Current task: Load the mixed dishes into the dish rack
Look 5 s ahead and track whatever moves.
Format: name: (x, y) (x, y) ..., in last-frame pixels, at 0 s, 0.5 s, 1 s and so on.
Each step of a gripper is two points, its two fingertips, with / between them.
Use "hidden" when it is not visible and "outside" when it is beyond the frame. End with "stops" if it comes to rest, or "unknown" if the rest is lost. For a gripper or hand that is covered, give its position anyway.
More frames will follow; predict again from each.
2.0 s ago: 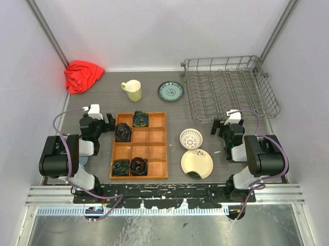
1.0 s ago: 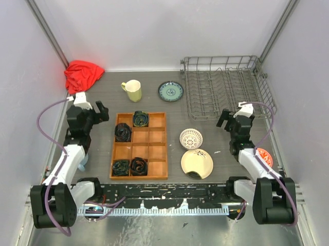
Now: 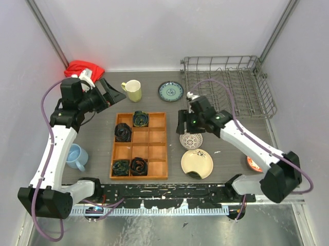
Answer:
white patterned bowl: (191, 139) (191, 139) (190, 138) (188, 133) (188, 119) (203, 83) (198, 67) (195, 62) (194, 65) (193, 67) (192, 71)
robot's left gripper: (113, 103)/(125, 95) (111, 106)/(124, 99) (111, 107)/(124, 101) (112, 107)/(125, 100) (118, 103)/(129, 96) (119, 98)/(130, 92) (118, 95)/(130, 89) (119, 92)/(130, 86) (120, 89)/(131, 82) stops
robot's right gripper: (177, 131)/(190, 130) (176, 141)/(185, 139) (177, 141)/(183, 139) (179, 135)/(180, 135) (173, 119)/(174, 119) (202, 73)/(202, 73) (198, 57)/(198, 57) (202, 57)/(202, 57) (197, 60)/(197, 61) (196, 61)/(195, 62) (197, 66)/(197, 66)

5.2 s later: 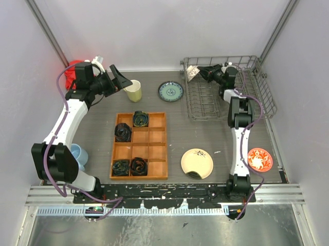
white patterned bowl: (192, 73) (195, 75) (198, 78) (199, 81) stops
robot's left gripper: (120, 89)/(131, 82) (121, 89)/(132, 83) (122, 91)/(133, 85) (122, 93)/(133, 86) (121, 94)/(132, 88) (122, 102)/(134, 96) (138, 108)/(150, 105) (144, 112)/(155, 110) (146, 115)/(157, 112) stops
robot's right gripper: (198, 68)/(197, 69) (203, 73)/(202, 77) (203, 73)/(203, 81) (205, 77)/(208, 86) (205, 76)/(208, 86) (214, 74)/(222, 83) (233, 109)/(244, 117) (235, 145)/(244, 152) (241, 150)/(251, 158) (246, 150)/(254, 157) (247, 152)/(253, 157)

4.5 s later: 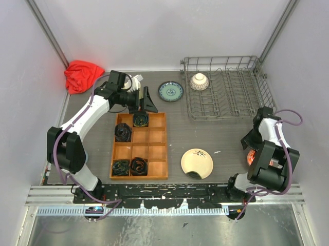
red and white floral bowl: (260, 160) (260, 160) (259, 159) (258, 157) (254, 148) (242, 121) (220, 96) (202, 88) (196, 90) (195, 94) (199, 96)
robot's left gripper: (147, 114)/(157, 111) (146, 114)/(157, 111) (146, 115)/(157, 112) (144, 117)/(155, 114) (145, 116)/(156, 113) (145, 116)/(156, 113) (143, 110)/(154, 107) (138, 106)/(150, 102) stops
robot's right gripper: (246, 150)/(254, 157) (247, 152)/(253, 157) (248, 153)/(251, 155) (249, 152)/(250, 153) (244, 141)/(246, 143) (244, 114)/(245, 115) (213, 83)/(214, 85) (201, 78)/(202, 79) (199, 82)/(199, 83) (199, 86)/(198, 87) (202, 89)/(202, 90)

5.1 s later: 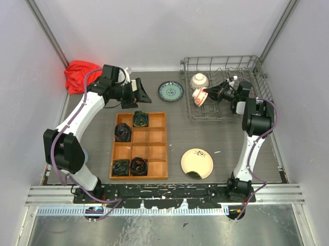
robot's left gripper: (138, 106)/(151, 101) (140, 107)/(153, 102) (142, 108)/(155, 104) (142, 108)/(155, 104) (144, 108)/(157, 104) (167, 96)/(167, 96) (175, 98)/(175, 98) (177, 100)/(177, 100) (180, 99)/(180, 99) (180, 99)/(180, 99) (161, 95)/(165, 93)
robot's right gripper: (204, 91)/(204, 92) (209, 95)/(209, 98) (213, 100)/(214, 104) (208, 100)/(212, 106) (209, 99)/(213, 105) (216, 90)/(217, 91) (216, 96)/(216, 96) (215, 95)/(215, 95) (213, 96)/(214, 97) (208, 97)/(209, 97) (214, 86)/(215, 87)

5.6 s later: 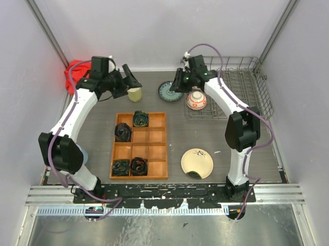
yellow mug: (133, 90) (133, 90) (133, 90) (133, 90) (132, 90) (132, 91) (132, 93) (138, 95) (144, 96) (147, 93) (149, 92)
robot's left gripper: (129, 93)/(141, 85) (106, 103)/(118, 92) (105, 105)/(117, 94) (105, 105)/(117, 95) (104, 105)/(117, 95) (102, 105)/(115, 95) (103, 105)/(115, 95) (104, 105)/(116, 95) (106, 103)/(118, 93) (118, 94)/(130, 88) (129, 84)/(140, 80)
robot's right gripper: (171, 90)/(176, 91) (151, 89)/(158, 90) (143, 87)/(152, 90) (136, 86)/(145, 89) (137, 88)/(145, 91) (139, 88)/(141, 89) (141, 92)/(142, 92) (146, 93)/(148, 94) (155, 93)/(157, 93) (157, 88)/(158, 88) (156, 85)/(158, 85)

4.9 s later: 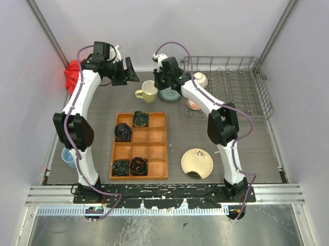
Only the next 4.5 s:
yellow mug: (149, 91) (150, 94) (152, 96) (152, 97) (152, 97) (152, 97) (152, 92) (152, 82) (157, 65) (166, 74)
robot's left gripper: (127, 84)/(138, 80) (132, 83)/(143, 81) (139, 89)/(150, 88) (139, 85)/(147, 85) (142, 86)/(149, 88) (145, 91)/(149, 92) (149, 92)/(149, 92) (145, 83)/(145, 83) (153, 69)/(153, 69) (162, 80)/(162, 80)
robot's right gripper: (156, 85)/(157, 85) (159, 91)/(160, 90) (156, 91)/(162, 89) (159, 83)/(168, 82) (169, 75)/(179, 75) (171, 78)/(180, 79) (174, 83)/(184, 83) (176, 89)/(184, 90) (168, 95)/(172, 97) (166, 88)/(168, 89)

